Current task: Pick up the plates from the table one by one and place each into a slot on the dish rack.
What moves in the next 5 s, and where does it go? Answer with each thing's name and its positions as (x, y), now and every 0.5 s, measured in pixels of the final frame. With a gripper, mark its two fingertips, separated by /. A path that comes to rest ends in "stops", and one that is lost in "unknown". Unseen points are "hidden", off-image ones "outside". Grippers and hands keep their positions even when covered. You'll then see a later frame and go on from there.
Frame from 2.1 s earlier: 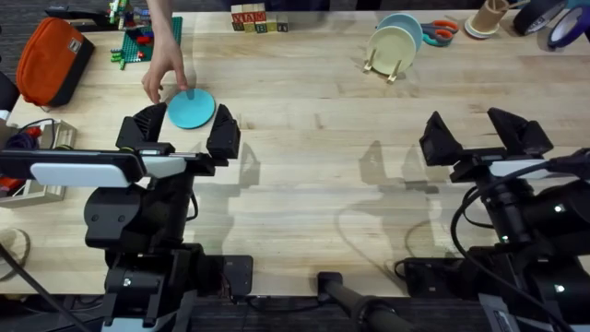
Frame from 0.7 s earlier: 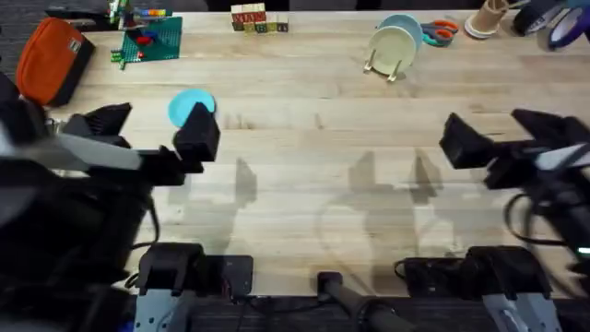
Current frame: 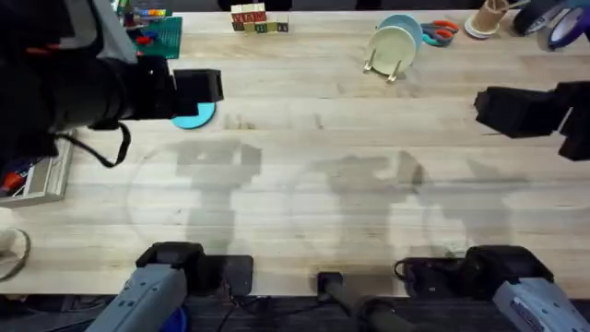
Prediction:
robot's left gripper: (144, 88)/(203, 85) (175, 99)/(226, 97) (136, 84)/(185, 71) (105, 47)/(145, 24) (110, 45)/(112, 44) (111, 44)/(111, 44) (133, 30)/(133, 30) (143, 42)/(143, 42) (145, 48)/(145, 48) (156, 66)/(156, 66) (154, 67)/(154, 67)
robot's right gripper: (485, 96)/(552, 93) (485, 93)/(551, 90) (468, 91)/(529, 89) (455, 83)/(511, 82) (451, 84)/(506, 83) (451, 84)/(507, 83) stops

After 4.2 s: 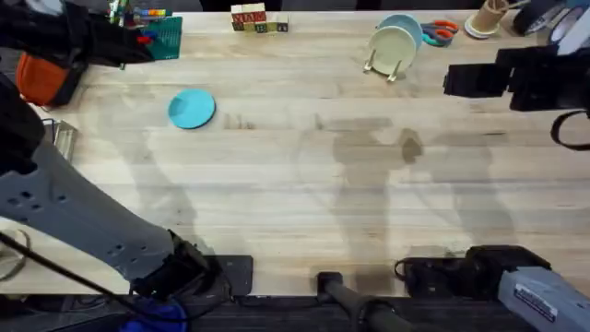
robot's left gripper: (149, 54)/(149, 54) (155, 67)/(155, 67) (153, 66)/(153, 66) (164, 81)/(164, 81) (175, 98)/(175, 98) stops
robot's right gripper: (452, 81)/(508, 79) (452, 81)/(508, 79) (452, 80)/(508, 79) (452, 80)/(508, 79) (452, 80)/(508, 79) (453, 78)/(508, 77) (453, 78)/(508, 78) (444, 70)/(496, 70) (386, 59)/(433, 49) (319, 59)/(362, 46) (254, 64)/(297, 62)

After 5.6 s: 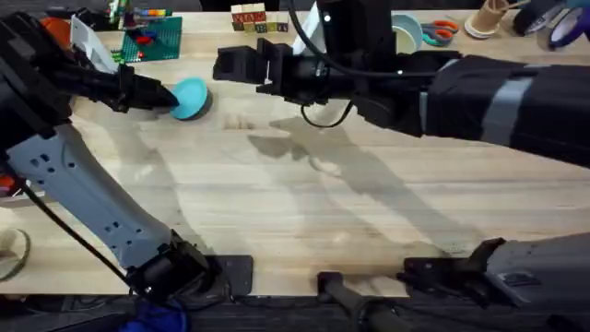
robot's left gripper: (174, 99)/(174, 99) (174, 99)/(174, 99) (174, 99)/(174, 99) (174, 99)/(174, 99) (174, 99)/(174, 99) (174, 99)/(174, 99) (174, 99)/(174, 99) (173, 99)/(173, 99) (171, 99)/(171, 99) (133, 80)/(133, 80) (100, 35)/(100, 35)
robot's right gripper: (221, 74)/(259, 87) (220, 79)/(255, 95) (197, 71)/(234, 88) (188, 86)/(223, 99) (175, 88)/(211, 100) (169, 88)/(204, 98) (189, 95)/(199, 98) (198, 101)/(198, 101) stops

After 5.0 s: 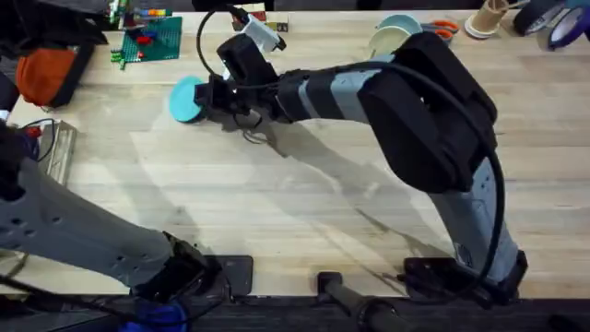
teal plate: (187, 99) (197, 99) (195, 71) (247, 29) (309, 5) hidden (468, 0) (502, 0) (516, 0) stops
robot's left gripper: (100, 35)/(100, 35) outside outside outside outside outside outside (52, 65)/(124, 52) stops
robot's right gripper: (201, 100)/(201, 100) (210, 100)/(211, 100) (212, 66)/(212, 66) (266, 18)/(266, 18) outside outside outside outside outside outside outside

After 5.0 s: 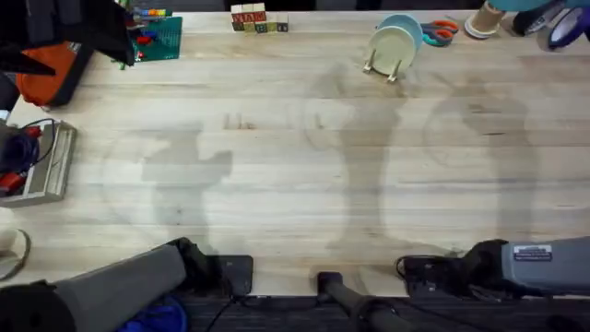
teal plate: (518, 0) hidden hidden hidden hidden (428, 3) (420, 7) (416, 10) (414, 16) (412, 20) (407, 26)
robot's right gripper: outside outside outside outside outside outside outside (437, 2)/(437, 2) (432, 11)/(432, 11) (427, 21)/(427, 21) (425, 22)/(427, 20)

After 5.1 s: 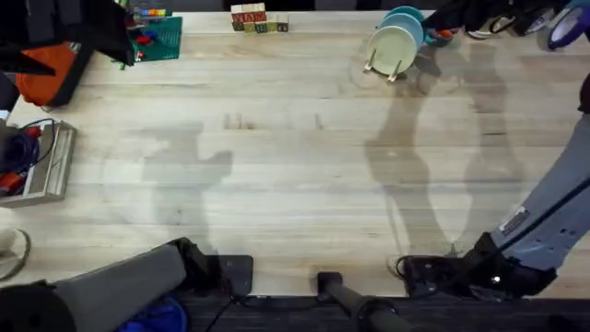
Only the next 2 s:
robot's right gripper: (425, 22)/(428, 19) (424, 22)/(428, 19) (424, 12)/(429, 8) outside outside

